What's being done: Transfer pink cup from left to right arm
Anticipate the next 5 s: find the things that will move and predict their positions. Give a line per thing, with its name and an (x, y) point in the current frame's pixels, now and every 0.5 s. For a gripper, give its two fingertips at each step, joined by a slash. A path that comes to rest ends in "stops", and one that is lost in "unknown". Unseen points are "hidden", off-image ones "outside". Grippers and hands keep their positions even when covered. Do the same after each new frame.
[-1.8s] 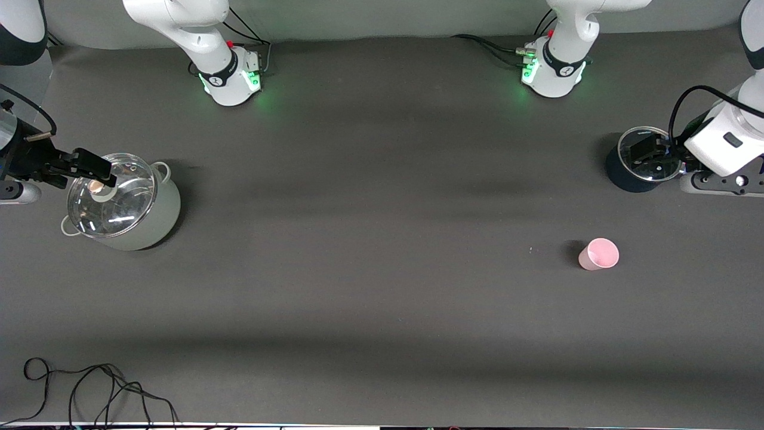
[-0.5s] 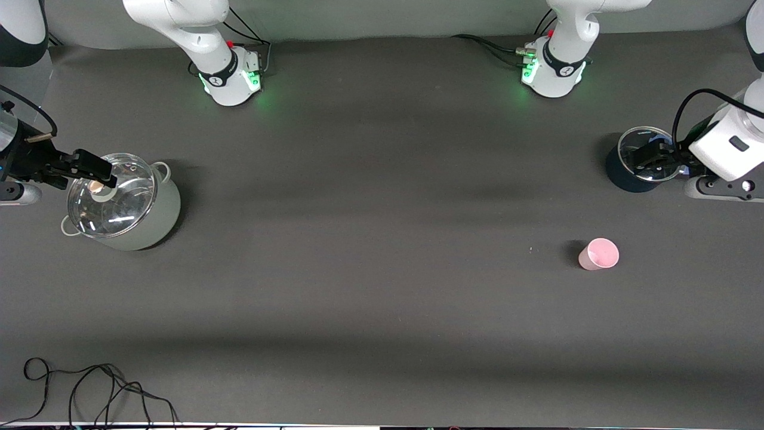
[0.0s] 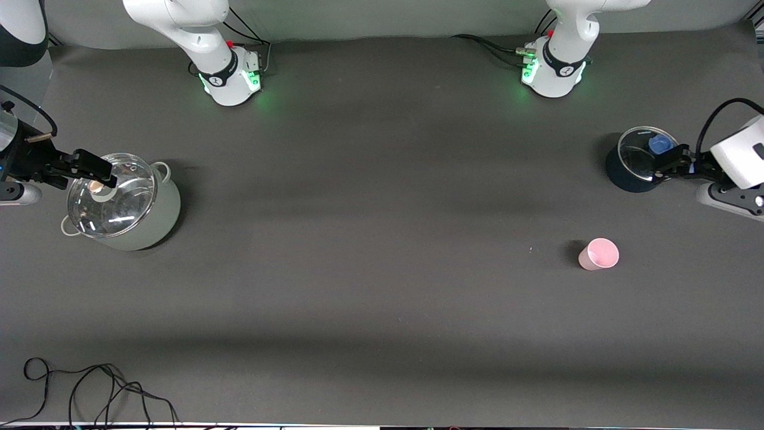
robot's left gripper: (655, 180)/(706, 195) (683, 191)/(717, 224) (692, 208)/(711, 246) (688, 219)/(700, 257) (671, 222)/(680, 258) (648, 219)/(658, 252) (621, 233)/(635, 264) (602, 244)/(614, 274) (596, 244)/(608, 275) (587, 246)/(598, 276) (583, 252)/(591, 274)

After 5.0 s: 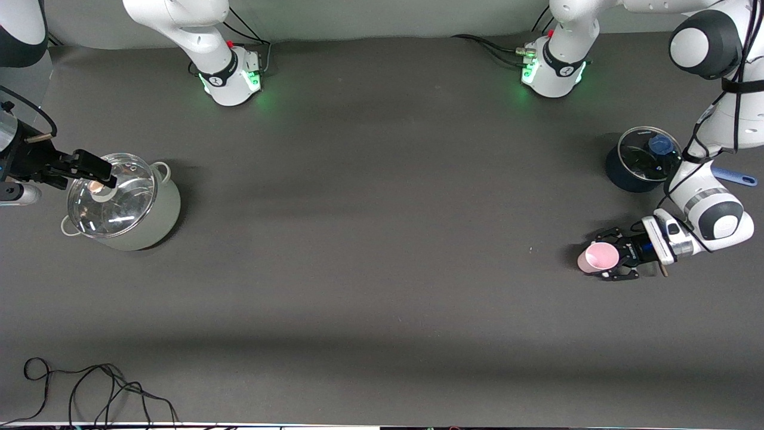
pink cup: (598, 257) (597, 278) (519, 258) (441, 237) (374, 190) (347, 152) (346, 147) (346, 147) (346, 147) (344, 147) (299, 160)
robot's left gripper: (583, 252)/(591, 274) (579, 268)/(587, 292) (508, 279)/(519, 305) (430, 244)/(442, 272) (360, 181)/(372, 209) (338, 144)/(348, 172) (340, 146)/(351, 174) (342, 147)/(352, 175) (341, 147)/(352, 174) (339, 145)/(350, 172) (346, 145)/(362, 182)
robot's right gripper: (68, 185)/(113, 184) (68, 185)/(113, 184) (67, 185)/(112, 184) (68, 181)/(109, 188) (126, 160)/(146, 186) (231, 115)/(246, 153) (314, 104)/(331, 144) (325, 102)/(343, 141) (341, 124)/(346, 136) (343, 131)/(344, 132) (330, 141)/(331, 142)

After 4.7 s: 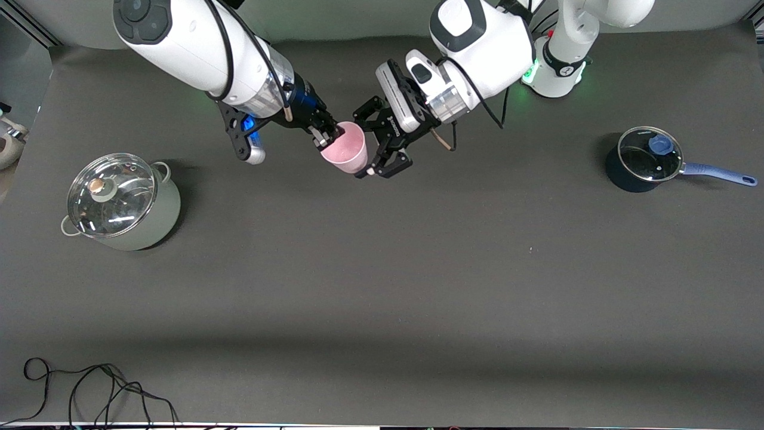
pink cup: (344, 147) (278, 167) (212, 186) (180, 211) (190, 231) (204, 241) (205, 246) stops
robot's left gripper: (341, 144)/(354, 175) (349, 148)/(367, 186) (404, 172)/(417, 213) (505, 152)/(519, 186) (592, 162)/(623, 188) (627, 169)/(671, 177) (640, 175)/(688, 176) stops
robot's right gripper: (342, 132)/(343, 133) (316, 147)/(317, 148) (209, 176)/(210, 176) (157, 205)/(158, 205) (180, 230)/(180, 230) (194, 236)/(195, 237) (189, 240)/(200, 241) (132, 226)/(168, 229) (64, 197)/(108, 200) (48, 186)/(92, 190) (49, 181)/(93, 185)

